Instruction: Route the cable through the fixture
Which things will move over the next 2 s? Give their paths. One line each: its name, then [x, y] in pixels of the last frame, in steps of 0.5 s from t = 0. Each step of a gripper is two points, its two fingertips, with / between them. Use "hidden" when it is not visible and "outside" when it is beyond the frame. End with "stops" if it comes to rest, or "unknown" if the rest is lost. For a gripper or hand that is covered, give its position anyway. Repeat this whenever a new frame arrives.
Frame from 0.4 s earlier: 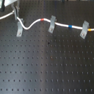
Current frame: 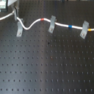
white cable with colored bands: [43, 19] [44, 19] [45, 19] [46, 19] [46, 19]
robot gripper: [16, 20]/[18, 19] [15, 22]/[17, 20] [15, 23]/[15, 21] [14, 26]/[15, 23] [14, 27]/[15, 25]

